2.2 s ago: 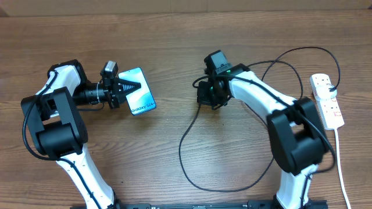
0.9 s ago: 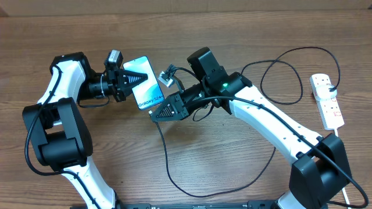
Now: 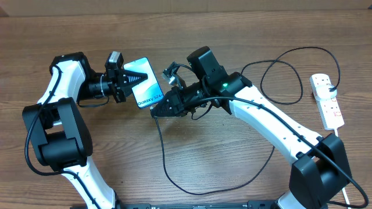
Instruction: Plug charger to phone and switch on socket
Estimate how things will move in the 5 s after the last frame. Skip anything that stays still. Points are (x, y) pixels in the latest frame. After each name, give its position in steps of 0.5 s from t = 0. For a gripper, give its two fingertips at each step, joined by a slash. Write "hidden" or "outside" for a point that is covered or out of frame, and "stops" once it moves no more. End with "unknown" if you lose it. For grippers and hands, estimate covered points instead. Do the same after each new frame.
blue-screen Galaxy phone: (144, 83) (144, 83) (143, 82) (142, 81) (141, 80) (139, 79) (137, 78) (138, 76) (141, 78) (144, 82) (138, 86)
black charger cable plug: (153, 112) (153, 111) (154, 109) (153, 108) (153, 107) (151, 106) (150, 104) (154, 100) (161, 103) (162, 107) (160, 106)
robot's left gripper: (147, 77)/(147, 77) (147, 77)/(147, 77) (147, 77)/(147, 77) (146, 76)/(146, 75) (144, 75)/(144, 75) (143, 74)/(143, 74) (141, 73)/(141, 73) (141, 74)/(141, 74) (143, 74)/(143, 74) (153, 84)/(153, 84) (133, 80)/(133, 80)
robot's right gripper: (154, 114)/(154, 114) (154, 113)/(154, 113) (156, 111)/(156, 111) (155, 109)/(155, 109) (153, 107)/(153, 107) (152, 105)/(152, 105) (150, 101)/(150, 101) (156, 95)/(156, 95) (159, 93)/(159, 93) (158, 96)/(169, 100) (173, 110)/(190, 109)

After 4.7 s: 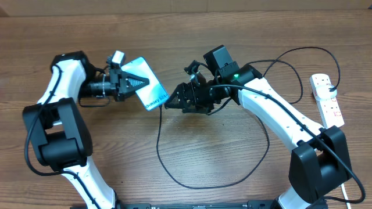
blue-screen Galaxy phone: (145, 84) (132, 88) (127, 95) (125, 102) (126, 109) (127, 115) (128, 115) stops
robot's left gripper: (147, 82)/(147, 82) (133, 86)/(133, 86) (130, 90)/(130, 90) (117, 109)/(117, 109) (125, 112)/(125, 112) (124, 114)/(126, 113) (126, 113)/(127, 113) (127, 113)/(128, 113) stops
robot's right gripper: (168, 106)/(183, 109) (165, 105)/(182, 102) (167, 103)/(179, 101) (159, 111)/(171, 108) (160, 111)/(173, 108) (159, 111)/(174, 108) (156, 109)/(166, 106) (165, 111)/(169, 110) (165, 110)/(170, 109) stops

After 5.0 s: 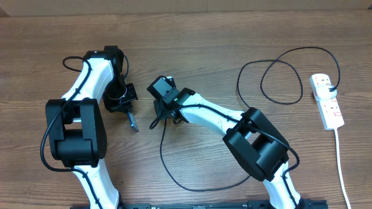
blue-screen Galaxy phone: (130, 114) (144, 108) (152, 78) (151, 79) (146, 76) (145, 75) (145, 75) (144, 75) (143, 74) stops
black charger cable plug: (167, 107) (180, 106) (186, 105) (173, 116) (157, 115) (154, 111) (158, 105) (159, 105) (158, 105) (156, 103) (156, 103)
robot's left gripper: (130, 112)/(130, 112) (145, 108)/(145, 108) (156, 77)/(156, 77) (153, 78)/(153, 78) (147, 75)/(147, 75) (147, 75)/(147, 75) (147, 75)/(147, 74) (147, 74)/(147, 74) (146, 74)/(146, 74) stops
robot's right gripper: (166, 108)/(168, 107) (180, 108)/(180, 108) (188, 106)/(188, 106) (175, 121)/(175, 121) (160, 114)/(160, 114) (156, 115)/(156, 115) (161, 108)/(161, 108) (160, 107)/(160, 107) (161, 109)/(161, 109) (159, 106)/(159, 106) (158, 106)/(158, 106)

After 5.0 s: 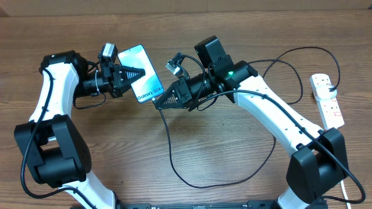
black charger cable plug: (156, 103) (154, 104) (154, 104) (154, 104) (155, 104) (155, 103) (156, 102) (154, 99) (149, 99) (152, 100) (152, 100)
robot's right gripper: (158, 106)/(158, 106) (156, 106)/(156, 106) (156, 108)/(156, 108) (156, 107)/(156, 107) (157, 107)/(157, 107) (158, 106)/(158, 106) (159, 104)/(159, 104) (157, 99)/(157, 99) (151, 99)/(151, 99) (145, 87)/(155, 90) (154, 104)/(160, 105)

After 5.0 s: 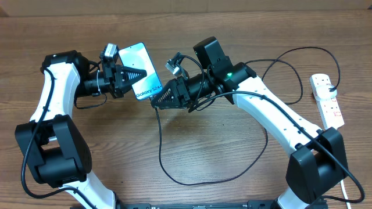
blue-screen Galaxy phone: (141, 71) (140, 71) (137, 68) (135, 67) (143, 72) (149, 76) (151, 77) (153, 79) (163, 79) (180, 85) (185, 100)
black charger cable plug: (152, 100) (152, 100) (149, 97) (148, 96) (153, 102) (157, 106) (158, 107) (159, 109) (167, 110) (181, 113) (185, 127)
robot's left gripper: (145, 74)/(145, 74) (145, 73)/(145, 73) (143, 71)/(143, 71) (139, 70)/(139, 69) (149, 78)/(149, 78) (153, 80)/(153, 79) (156, 80)/(156, 80) (159, 80)/(158, 76) (149, 89)/(160, 80) (132, 98)/(151, 87) (122, 101)/(144, 91)
robot's right gripper: (154, 104)/(160, 105) (155, 101)/(155, 101) (151, 96)/(151, 96) (148, 91)/(149, 91) (152, 77)/(160, 78) (158, 91)/(164, 93) (158, 92)/(162, 93) (162, 94)/(162, 94) (172, 98)/(172, 98) (188, 98)/(188, 98) (187, 114)/(187, 114)

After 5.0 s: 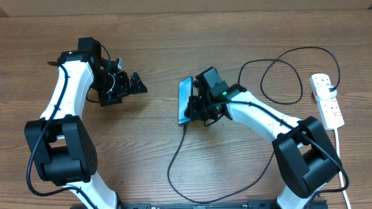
blue-screen Galaxy phone: (185, 100) (182, 102) (179, 104) (177, 106) stops
black charger cable plug: (185, 127) (182, 128) (179, 130) (176, 131) stops
robot's right gripper: (187, 114)/(187, 114) (181, 119)/(181, 119) (181, 119)/(181, 119) (180, 119)/(183, 119) (177, 119)/(188, 121) (179, 117)/(195, 120) (184, 111)/(207, 116) (221, 108)/(221, 108) (262, 93)/(262, 93) (284, 88)/(300, 99) (328, 81)/(350, 106)

